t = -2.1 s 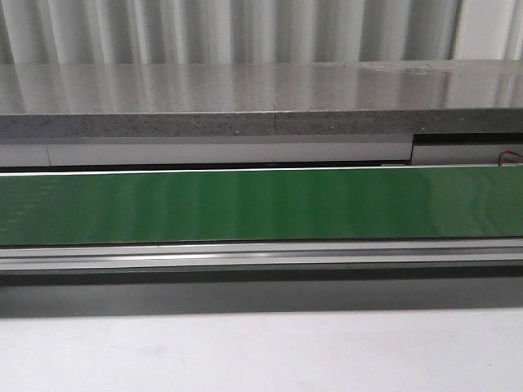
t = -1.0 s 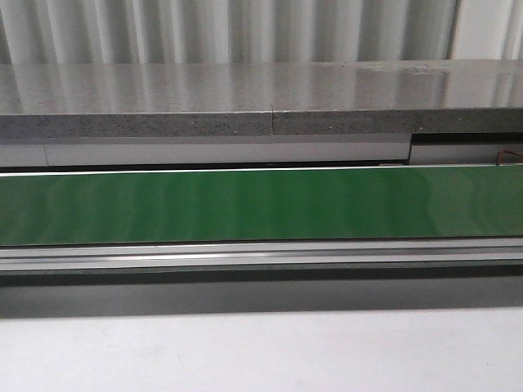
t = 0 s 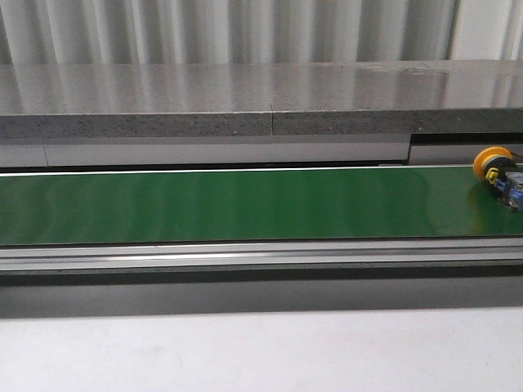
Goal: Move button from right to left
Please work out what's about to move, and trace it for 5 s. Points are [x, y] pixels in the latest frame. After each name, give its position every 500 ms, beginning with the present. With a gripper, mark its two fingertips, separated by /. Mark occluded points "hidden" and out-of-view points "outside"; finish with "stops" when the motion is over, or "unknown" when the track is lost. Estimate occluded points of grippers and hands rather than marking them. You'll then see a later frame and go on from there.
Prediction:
yellow push button with blue base: [503, 178] [476, 179] [449, 180] [422, 181] [389, 182] [360, 183] [330, 183] [301, 184] [271, 185] [241, 186] [222, 180]
robot's left gripper: outside outside outside outside outside outside outside outside [96, 150]/[163, 143] [203, 190]/[268, 184] [207, 232]/[265, 229]

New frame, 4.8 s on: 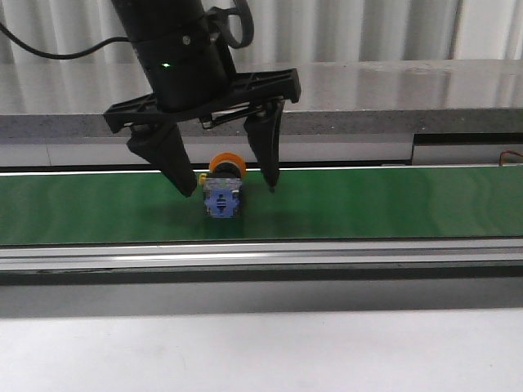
yellow push button with blue base: [223, 186] [220, 170] hidden hidden hidden hidden hidden hidden hidden hidden hidden
robot's left gripper: [208, 216]/[271, 212] [218, 230]/[251, 228] [156, 147]/[188, 145] [7, 135]/[38, 135] outside outside outside outside outside outside outside

